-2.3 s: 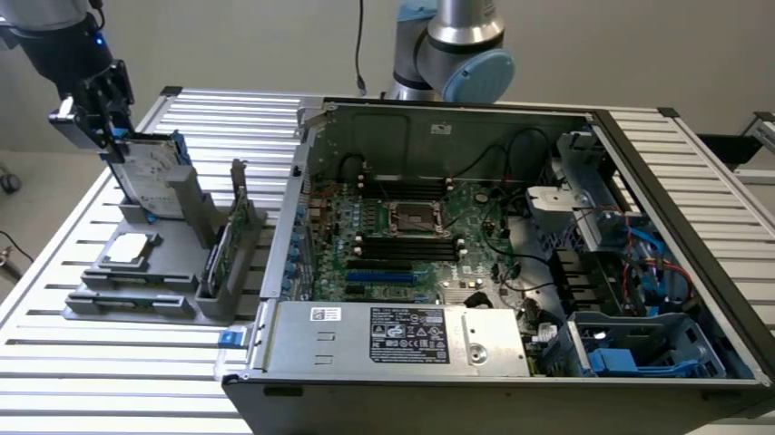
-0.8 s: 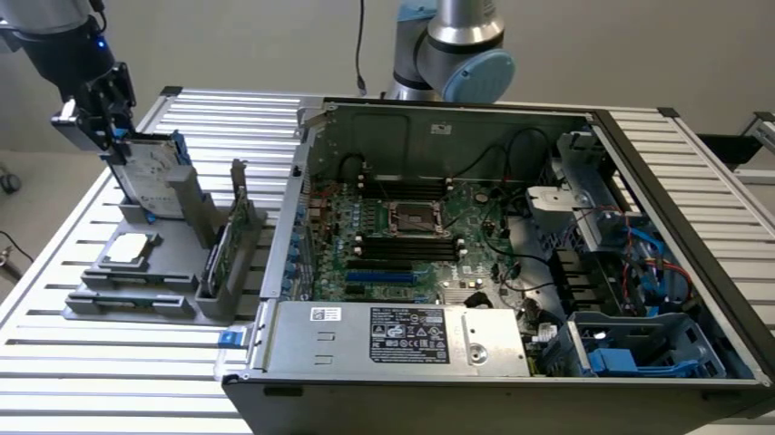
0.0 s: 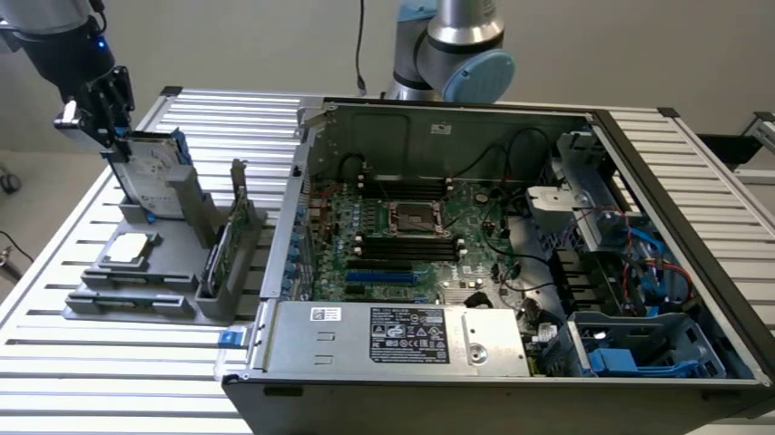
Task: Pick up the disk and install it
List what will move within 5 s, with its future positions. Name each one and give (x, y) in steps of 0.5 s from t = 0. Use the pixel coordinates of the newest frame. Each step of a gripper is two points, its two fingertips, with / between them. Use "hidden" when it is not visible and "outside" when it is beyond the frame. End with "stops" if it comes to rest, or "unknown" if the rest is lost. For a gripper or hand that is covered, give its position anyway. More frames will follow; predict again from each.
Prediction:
hard disk in blue caddy: (155, 175) (156, 174) (156, 173) (156, 173) (156, 173) (156, 172) (155, 171) (155, 171) (151, 161) (145, 149) (140, 137)
gripper: (129, 146)/(121, 159) (129, 146)/(121, 159) (128, 148)/(121, 159) (127, 149)/(121, 160) (127, 149)/(121, 160) (127, 149)/(121, 160) (127, 149)/(121, 160) (127, 147)/(120, 158) (123, 139)/(117, 150) (117, 125)/(110, 136) (111, 111)/(103, 121)

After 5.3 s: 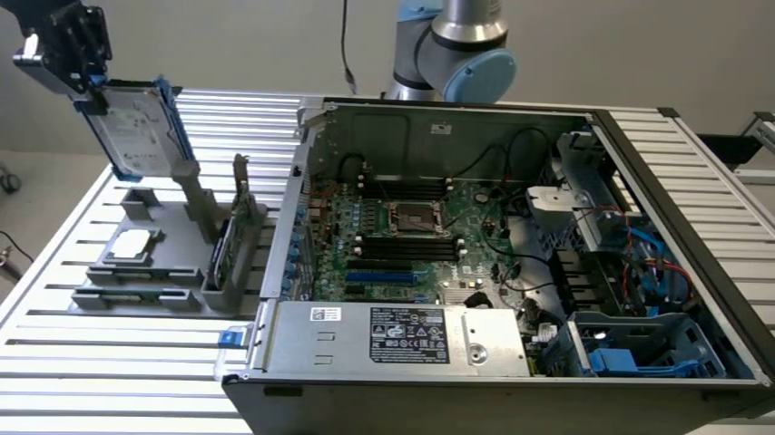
hard disk in blue caddy: (137, 129) (136, 118) (135, 107) (141, 98) (150, 91) (157, 86) (168, 82) (180, 79) (193, 76) (209, 73) (225, 71)
gripper: (106, 101)/(99, 112) (100, 88)/(92, 99) (102, 77)/(93, 87) (107, 66)/(99, 77) (113, 58)/(105, 69) (122, 51)/(113, 62) (131, 46)/(123, 57) (143, 42)/(136, 53) (159, 40)/(152, 51) (174, 38)/(168, 50) (191, 36)/(185, 47)

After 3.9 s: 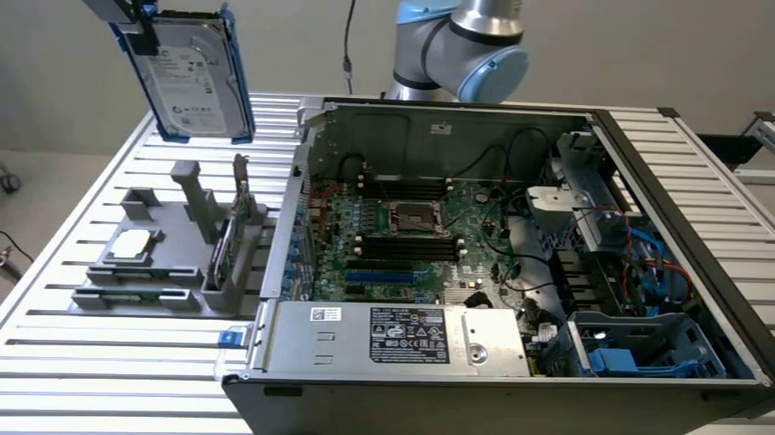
hard disk in blue caddy: (190, 76) (206, 74) (222, 71) (237, 69) (254, 66) (273, 64) (291, 64) (308, 65) (326, 68) (345, 73) (365, 78)
gripper: (155, 41)/(148, 52) (171, 39)/(165, 50) (187, 36)/(181, 48) (204, 32)/(198, 44) (221, 27)/(216, 39) (240, 22)/(235, 34) (258, 19)/(254, 32) (275, 21)/(272, 34) (291, 24)/(289, 38) (309, 29)/(307, 42) (328, 33)/(327, 48)

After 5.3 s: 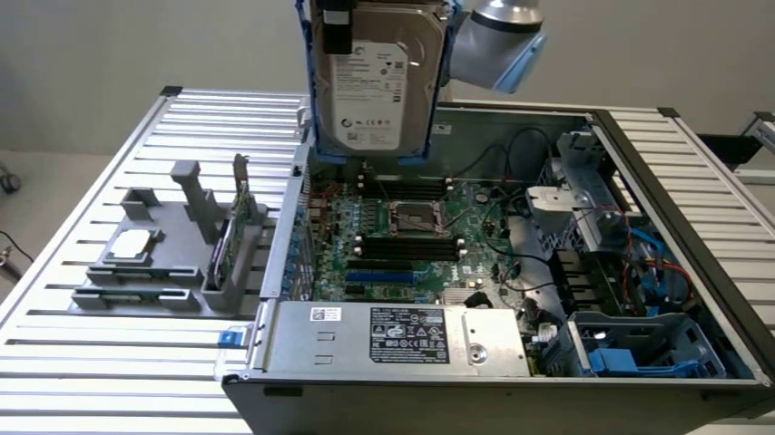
hard disk in blue caddy: (377, 81) (398, 87) (420, 94) (445, 102) (472, 111) (499, 119) (526, 128) (560, 140) (595, 152) (628, 165) (658, 181)
gripper: (340, 36)/(340, 51) (361, 42)/(362, 57) (383, 48)/(384, 64) (405, 55)/(408, 72) (434, 65)/(439, 83) (460, 74)/(466, 93) (488, 83)/(497, 104) (521, 93)/(532, 115) (557, 103)/(570, 126) (593, 113)/(609, 138) (627, 129)/(645, 155)

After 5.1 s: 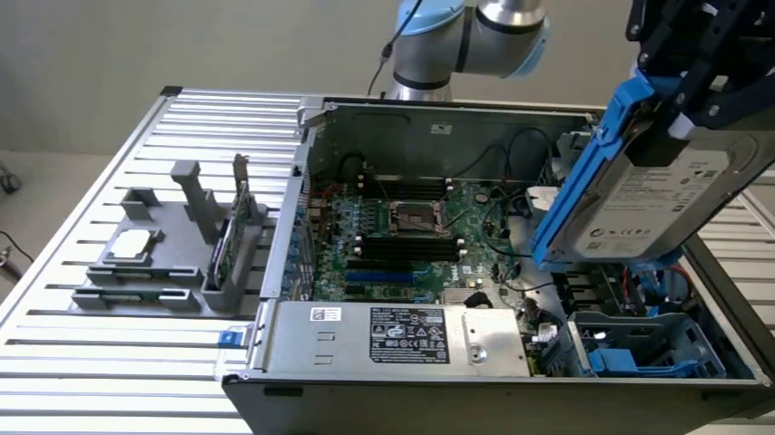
hard disk in blue caddy: (664, 184) (685, 200) (700, 214) (707, 225) (713, 235) (714, 242) (714, 242) (714, 242) (714, 242) (711, 247) (707, 251)
gripper: (633, 132)/(652, 159) (664, 153)/(685, 181) (694, 167)/(717, 196) (710, 179)/(733, 207) (712, 190)/(733, 218) (711, 197)/(731, 225) (711, 197)/(731, 225) (711, 197)/(731, 225) (711, 197)/(731, 225) (716, 202)/(736, 231) (711, 208)/(731, 237)

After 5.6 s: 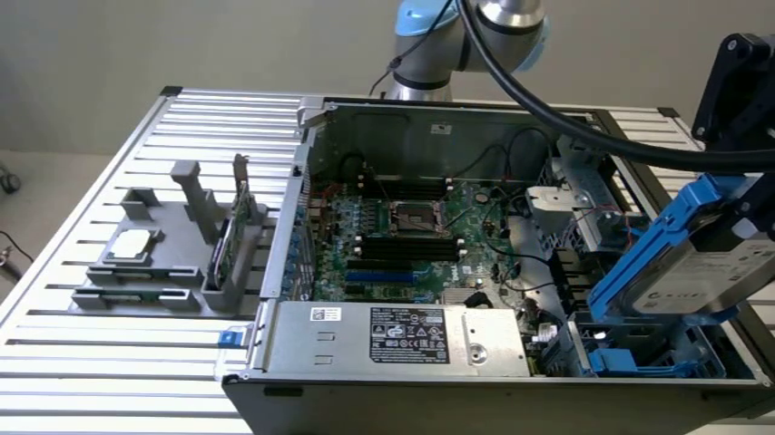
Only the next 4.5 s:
hard disk in blue caddy: (702, 257) (693, 269) (684, 279) (684, 282) (684, 284) (683, 286) (682, 288) (681, 291) stops
gripper: (697, 215)/(716, 244) (689, 224)/(707, 253) (682, 232)/(700, 261) (685, 235)/(702, 264) (684, 237)/(701, 266) (683, 240)/(701, 269) (685, 242)/(703, 271) (682, 246)/(700, 275) (681, 248)/(698, 277) (679, 251)/(696, 280)

